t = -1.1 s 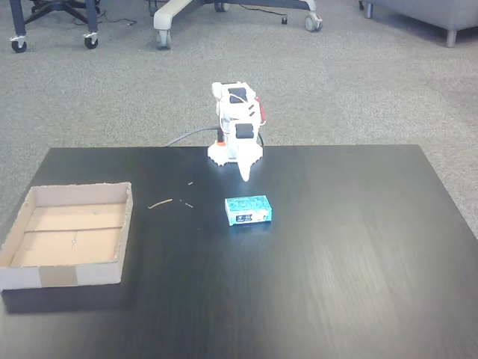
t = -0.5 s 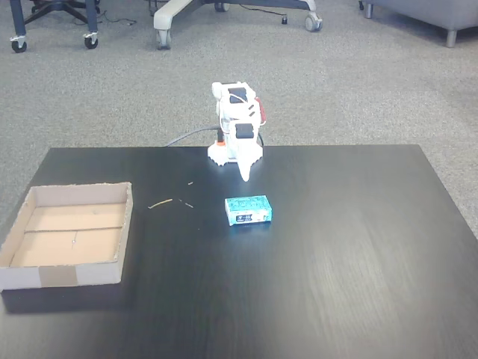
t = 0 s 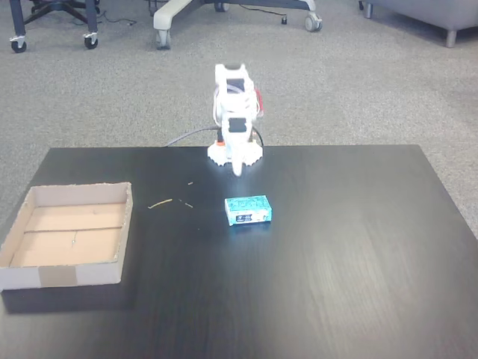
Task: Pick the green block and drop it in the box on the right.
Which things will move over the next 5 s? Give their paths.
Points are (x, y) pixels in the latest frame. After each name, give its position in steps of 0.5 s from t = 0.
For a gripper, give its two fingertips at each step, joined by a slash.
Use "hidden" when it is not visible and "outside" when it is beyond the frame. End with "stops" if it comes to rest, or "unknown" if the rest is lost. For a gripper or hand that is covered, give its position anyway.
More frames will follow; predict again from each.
teal tissue pack block: (248, 210) (248, 210) (248, 208) (128, 165) (55, 181) (52, 235) stops
white robot gripper: (238, 175)/(238, 173) (246, 202)/(243, 191) (254, 220)/(250, 201) (124, 172)/(133, 166) (65, 127)/(81, 152) (119, 116)/(130, 161) (244, 174)/(243, 171) (245, 180)/(244, 177) stops

